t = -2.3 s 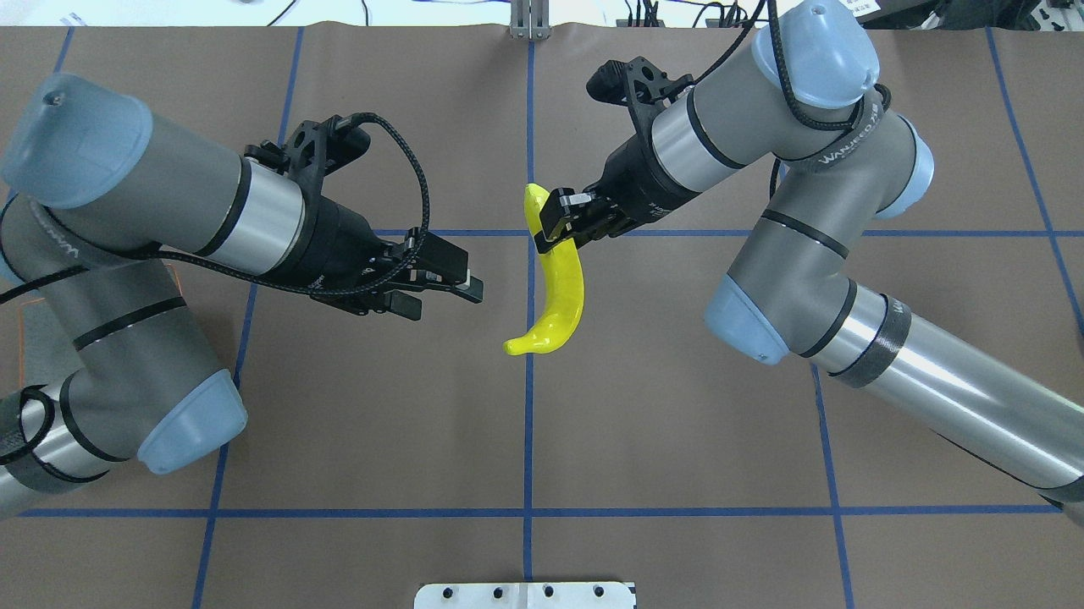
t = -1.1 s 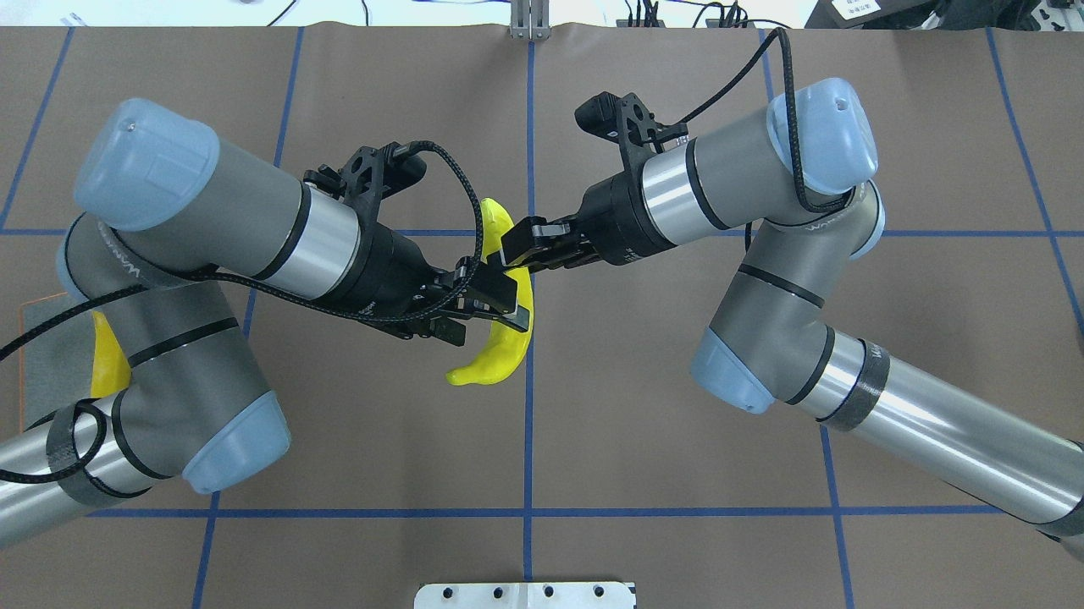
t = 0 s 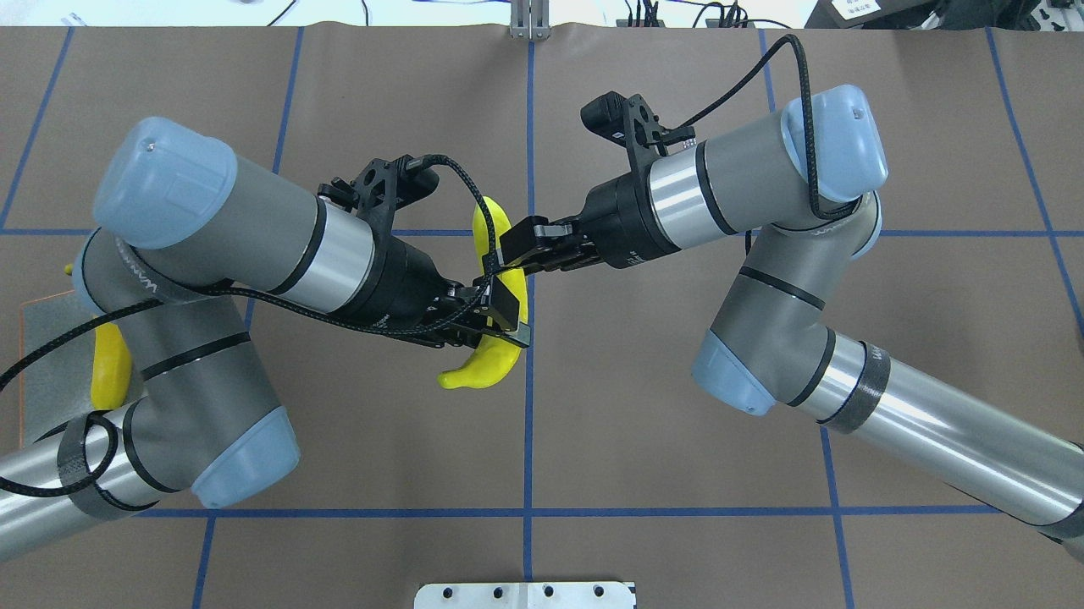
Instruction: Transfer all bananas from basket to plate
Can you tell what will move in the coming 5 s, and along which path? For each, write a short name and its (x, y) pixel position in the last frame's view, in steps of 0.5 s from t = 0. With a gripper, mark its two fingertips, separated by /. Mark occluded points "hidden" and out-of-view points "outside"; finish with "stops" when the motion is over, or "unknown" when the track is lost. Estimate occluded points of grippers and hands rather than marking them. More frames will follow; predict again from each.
curved yellow banana: (503, 298) (500, 297) (439, 296) (291, 297) (180, 311) (138, 327) (126, 343) (122, 352) (125, 355) stops
robot's left gripper: (495, 344)/(527, 337) (495, 344)/(523, 338) (429, 336)/(455, 326) (260, 344)/(284, 328) (180, 351)/(203, 333) (135, 363)/(161, 352) (122, 385)/(150, 379) (125, 392)/(153, 387) (120, 389)/(155, 383) (92, 364)/(158, 352) (80, 326)/(147, 311)
robot's right gripper: (488, 267)/(511, 269) (486, 265)/(522, 268) (550, 266)/(596, 272) (626, 262)/(667, 271) (646, 260)/(687, 270) (651, 260)/(693, 270) (651, 258)/(693, 269) (652, 257)/(694, 267) (651, 252)/(693, 263) (654, 249)/(696, 261) (744, 262)/(784, 274)

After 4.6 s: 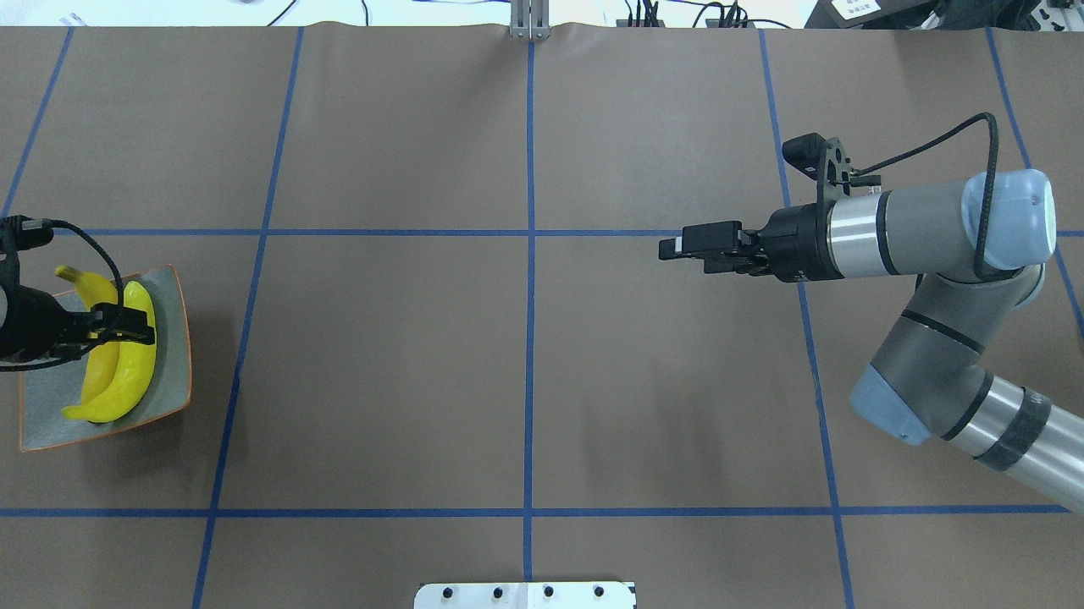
robot's left gripper: (88, 352)/(155, 338) (79, 321)/(147, 306) stops
robot's right gripper: (665, 251)/(706, 265) (793, 270)/(832, 278) (967, 277)/(1009, 277) outside outside outside outside outside outside outside outside

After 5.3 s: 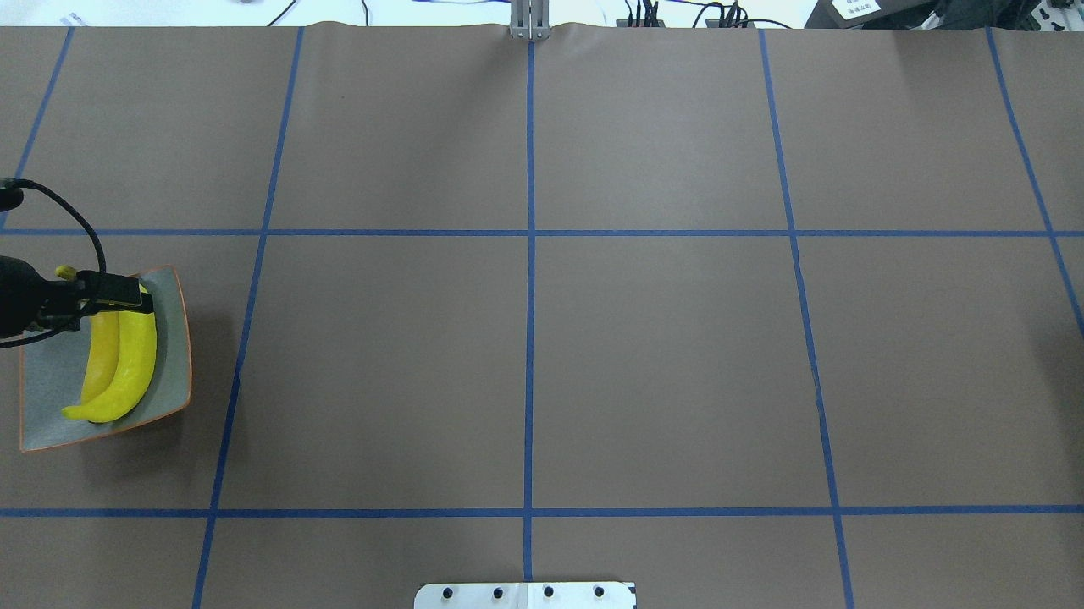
long yellow banana: hidden hidden hidden hidden hidden hidden hidden hidden hidden (1021, 151) (921, 148)
robot's left gripper: (86, 321)/(152, 305) (84, 321)/(151, 305) (83, 322)/(150, 306) (83, 322)/(150, 306) (84, 322)/(151, 306) (87, 320)/(153, 305) (87, 320)/(154, 305) (95, 317)/(161, 300) (143, 294)/(205, 269) (235, 270)/(290, 233) (335, 251)/(385, 201)
robot's right gripper: outside outside outside outside outside outside outside outside outside outside (950, 174)/(973, 185)

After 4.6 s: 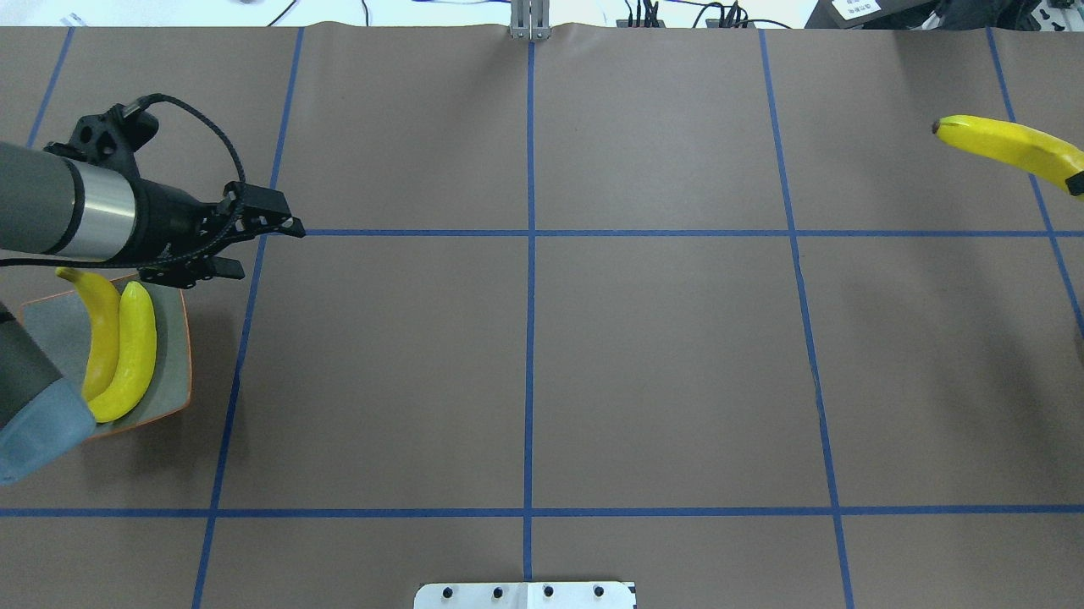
long yellow banana: (1021, 151) (881, 147) (743, 144) (664, 147) (616, 157) (583, 178) (566, 189) (566, 183) (565, 180) (558, 185) (551, 190)
robot's left gripper: (266, 264)/(320, 224) (360, 249)/(409, 194) (406, 248)/(454, 191) (446, 246)/(491, 184) (485, 235)/(526, 165) (507, 216)/(545, 144) (518, 206)/(555, 135) (528, 216)/(565, 145) (534, 217)/(571, 146) (537, 223)/(575, 153) (544, 224)/(579, 160)
robot's right gripper: (1045, 188)/(1067, 196) (905, 170)/(930, 182) (772, 181)/(800, 191) (681, 190)/(708, 205) (627, 200)/(652, 221) (587, 231)/(612, 254) (576, 239)/(601, 263) (570, 217)/(592, 246) (563, 217)/(584, 247) (557, 224)/(578, 254) (551, 235)/(572, 265)

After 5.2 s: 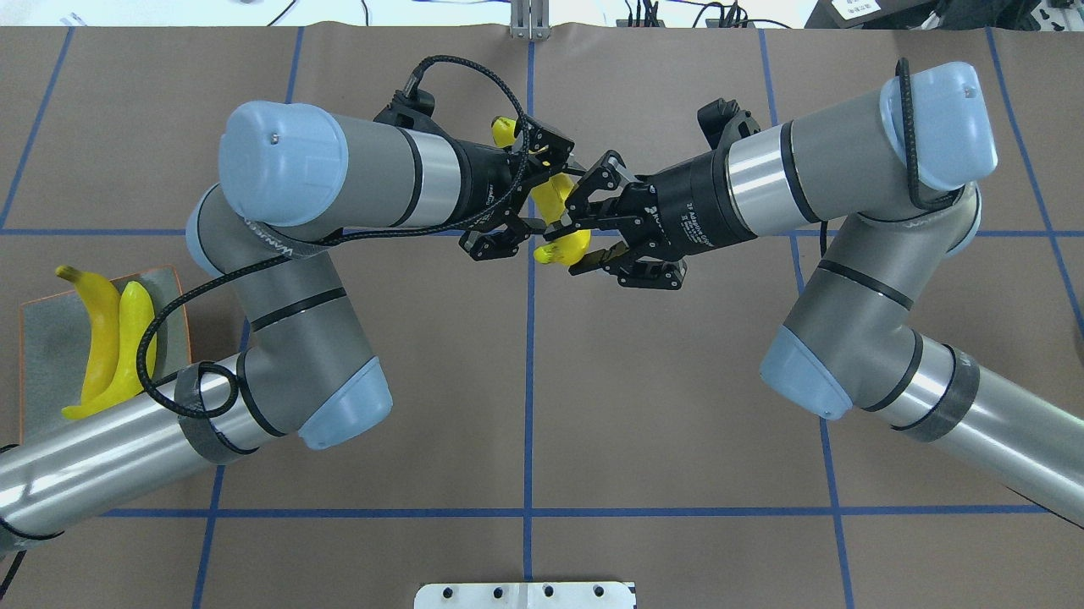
long yellow banana: (550, 191) (547, 193) (499, 211) (368, 264) (186, 316) (18, 308) (2, 310) (1, 313) (10, 322) (46, 337) (50, 343)
robot's left gripper: (546, 225)/(579, 165) (558, 214)/(577, 181) (538, 219)/(556, 188) (390, 271)/(408, 248) (202, 327)/(226, 315) (30, 324)/(57, 319) outside/(16, 323) outside/(22, 323) (21, 338)/(47, 333) (56, 352)/(82, 347) (61, 359)/(87, 354)
robot's right gripper: (550, 235)/(572, 265) (550, 236)/(572, 265) (584, 218)/(631, 281) (671, 207)/(716, 261) (724, 214)/(768, 255) (775, 214)/(820, 247) (818, 210)/(865, 238) (827, 211)/(874, 237) stops

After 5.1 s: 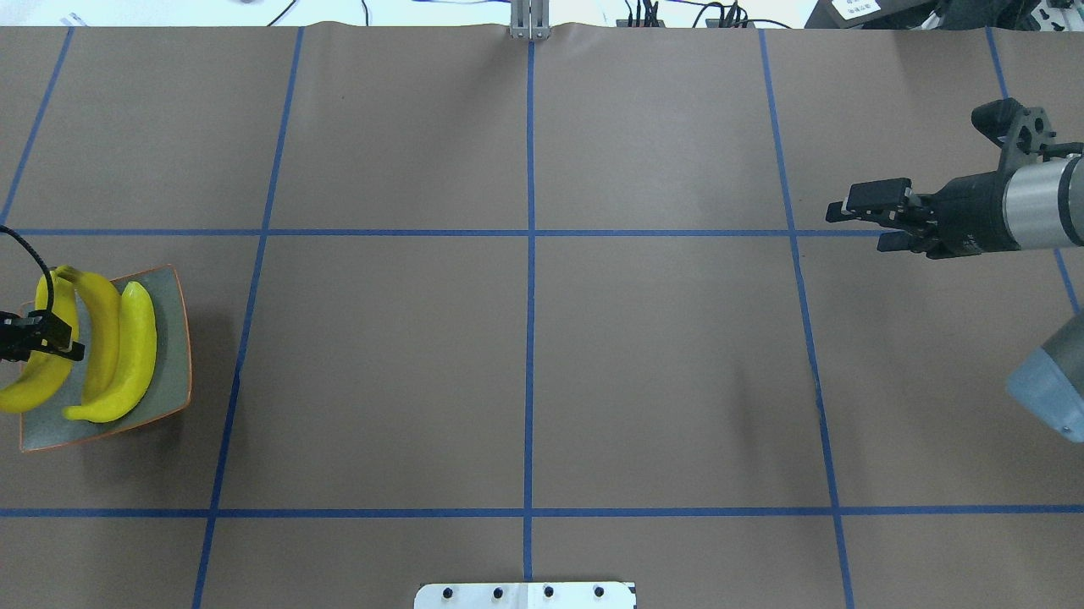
long yellow banana: (51, 343) (71, 353) stops
robot's left gripper: (61, 360)/(87, 355) (57, 366)/(97, 359) (47, 362)/(105, 354) (49, 334)/(105, 326) (48, 315)/(105, 309) (52, 307)/(109, 303) stops
robot's right gripper: (830, 215)/(877, 242) (829, 215)/(877, 242) (830, 214)/(878, 241) (880, 210)/(929, 233) (1026, 214)/(1079, 224) outside outside outside outside outside outside

